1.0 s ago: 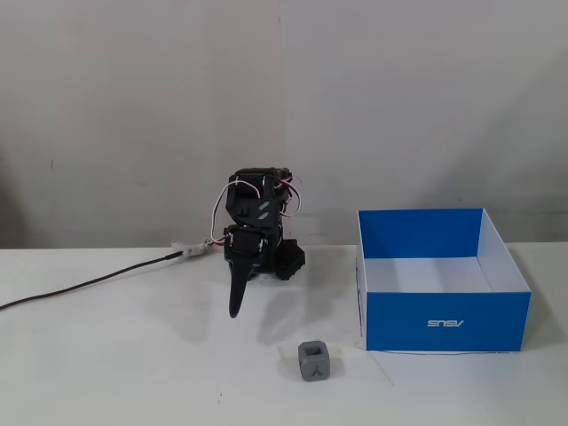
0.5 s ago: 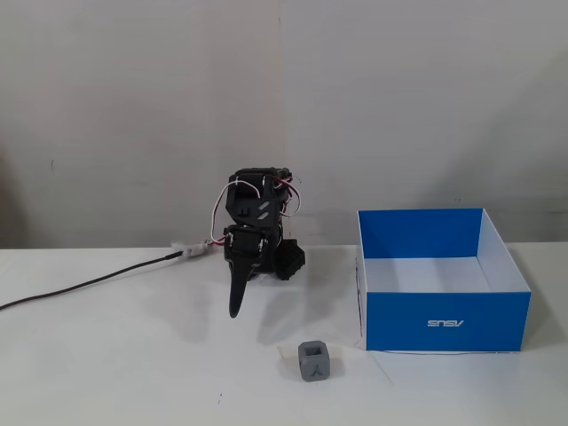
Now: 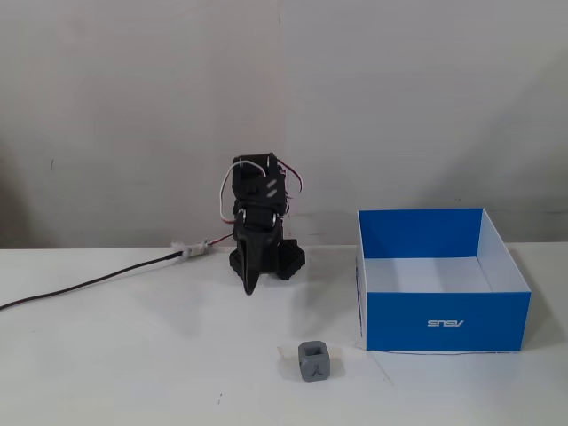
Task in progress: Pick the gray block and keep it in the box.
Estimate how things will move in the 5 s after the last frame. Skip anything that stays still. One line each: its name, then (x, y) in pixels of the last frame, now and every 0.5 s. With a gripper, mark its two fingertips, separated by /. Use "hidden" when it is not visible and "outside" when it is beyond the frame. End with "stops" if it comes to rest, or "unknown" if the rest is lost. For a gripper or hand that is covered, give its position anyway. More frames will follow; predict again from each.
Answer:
gray block: (314, 361) (314, 361) (314, 361) (314, 361) (308, 352) (355, 236) (411, 203) (405, 260) stops
gripper: (258, 294)/(258, 294) (288, 254)/(288, 254) (311, 300)/(313, 312) (316, 350)/(319, 379) (309, 355)/(310, 368) (356, 250)/(363, 252) (409, 213)/(424, 210) (392, 234)/(418, 230) (293, 257)/(292, 255) (244, 304)/(244, 304) (236, 321)/(236, 321)

